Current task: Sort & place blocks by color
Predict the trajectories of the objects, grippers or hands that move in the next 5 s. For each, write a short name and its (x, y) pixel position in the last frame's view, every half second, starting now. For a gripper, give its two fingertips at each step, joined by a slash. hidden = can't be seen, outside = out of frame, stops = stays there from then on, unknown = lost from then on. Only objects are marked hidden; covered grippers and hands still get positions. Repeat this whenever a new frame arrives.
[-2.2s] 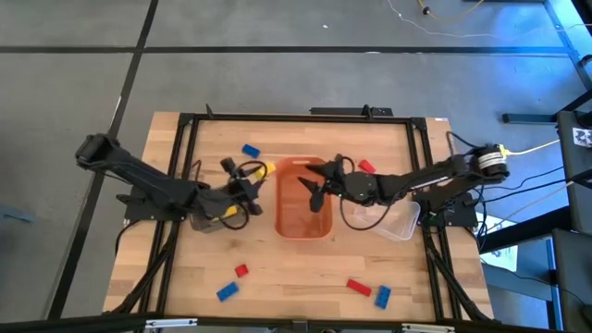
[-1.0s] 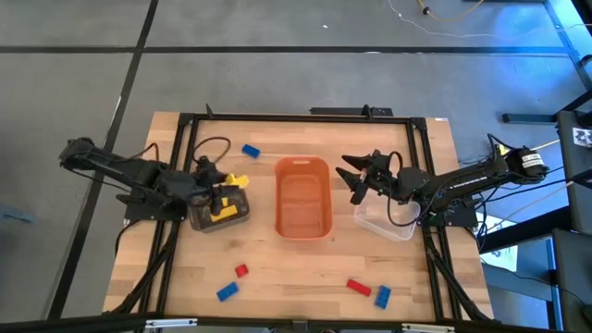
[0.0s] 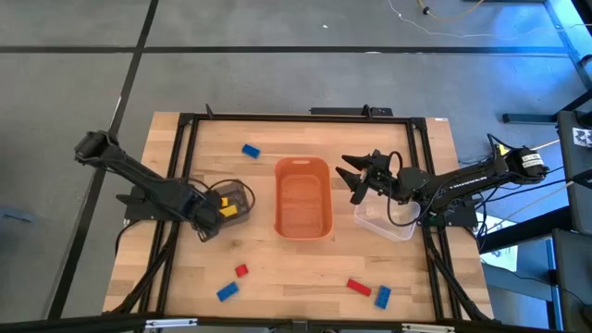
medium red block: (367, 167) (367, 167) (367, 167) (367, 167) (367, 167) (367, 167) hidden (367, 167) (363, 168) (358, 169) (353, 169)
robot's left gripper: (203, 214)/(206, 220) (208, 214)/(211, 220) (209, 211)/(214, 220) (209, 196)/(216, 210) (241, 166)/(248, 181) (257, 173)/(259, 188) stops
robot's right gripper: (336, 168)/(342, 157) (336, 168)/(342, 157) (336, 168)/(342, 157) (336, 168)/(342, 157) (336, 168)/(342, 157) (335, 168)/(341, 157) (337, 159)/(347, 152) (357, 161)/(366, 153) (359, 168)/(367, 159) (362, 168)/(366, 163) (347, 172)/(351, 166)

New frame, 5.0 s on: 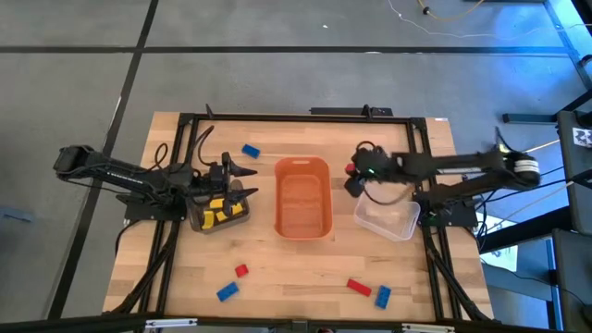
medium red block: (353, 169) (347, 169) (341, 169) (337, 168) hidden hidden hidden hidden hidden (375, 215) hidden
robot's right gripper: (347, 172)/(351, 166) (332, 172)/(335, 165) (332, 172)/(335, 165) (330, 186)/(332, 178) (366, 203)/(371, 197) (369, 212)/(374, 206) (367, 219)/(376, 205) (363, 213)/(373, 195) (330, 220)/(334, 197) (320, 207)/(322, 183) (323, 218)/(324, 195)

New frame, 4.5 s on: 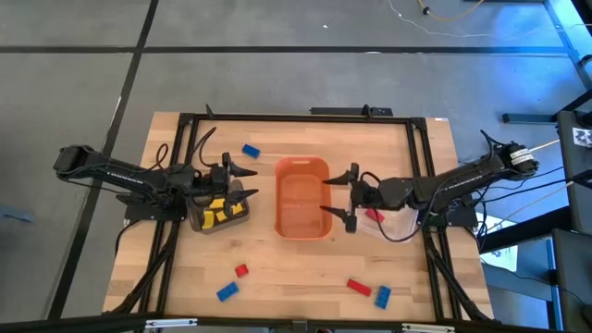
robot's right gripper: (320, 207)/(322, 183) (323, 218)/(324, 195) (345, 266)/(350, 243) (355, 294)/(365, 274) (351, 297)/(360, 277) (354, 293)/(361, 278) (359, 282)/(360, 276) (350, 265)/(350, 258) (364, 219)/(367, 213) (369, 212)/(371, 207) (369, 220)/(371, 215)

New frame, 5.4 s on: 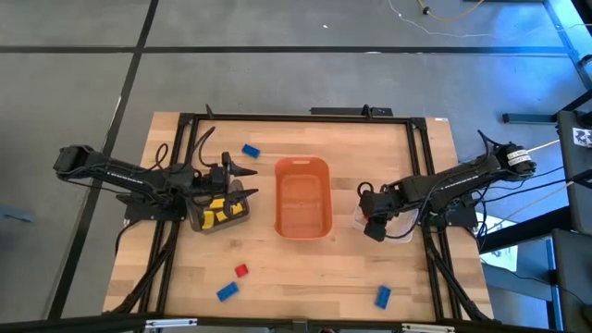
robot's left gripper: (258, 173)/(259, 189) (258, 173)/(259, 189) (258, 174)/(259, 189) (258, 174)/(259, 189) (258, 174)/(259, 190) (258, 175)/(259, 191) (258, 175)/(259, 190) (258, 177)/(259, 191) (256, 184)/(259, 197) (250, 232)/(252, 246) (239, 262)/(240, 278)
robot's right gripper: (369, 222)/(371, 217) (371, 221)/(376, 209) (341, 193)/(346, 179) (342, 186)/(343, 171) stops

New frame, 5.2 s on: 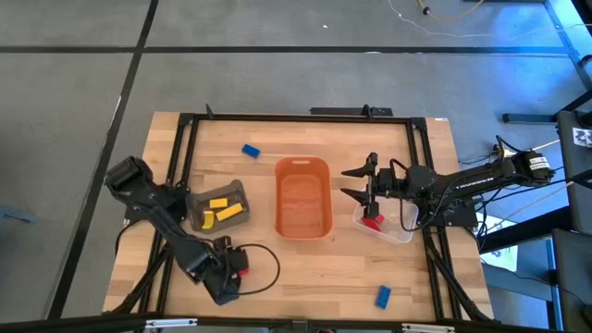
small red block: (241, 270) (241, 270) (241, 270) (241, 270) (241, 270) (243, 270) hidden hidden (258, 193) (269, 188) (286, 191)
robot's left gripper: (238, 263)/(240, 279) (239, 263)/(242, 278) (241, 263)/(244, 278) (241, 262)/(245, 277) (241, 262)/(244, 277) (244, 262)/(246, 271) (244, 257)/(245, 265) (247, 208)/(249, 216) (260, 189)/(260, 197) (269, 180)/(269, 188) (294, 191)/(293, 199)

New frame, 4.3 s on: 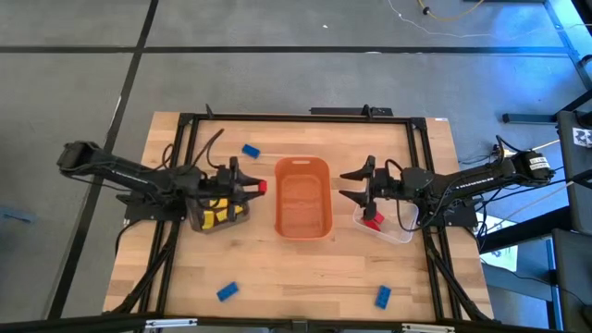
small red block: (262, 187) (279, 190) (296, 193) (314, 196) stops
robot's left gripper: (264, 184)/(264, 192) (281, 184)/(280, 191) (318, 199)/(317, 206) (316, 195)/(315, 201) stops
robot's right gripper: (339, 191)/(340, 176) (339, 190)/(340, 176) (326, 201)/(327, 185) (314, 201)/(317, 185) (309, 205)/(311, 190) (309, 207)/(312, 191) (309, 209)/(311, 193) (309, 209)/(312, 191) (308, 210)/(314, 185) (308, 218)/(311, 192) (306, 212)/(309, 192)

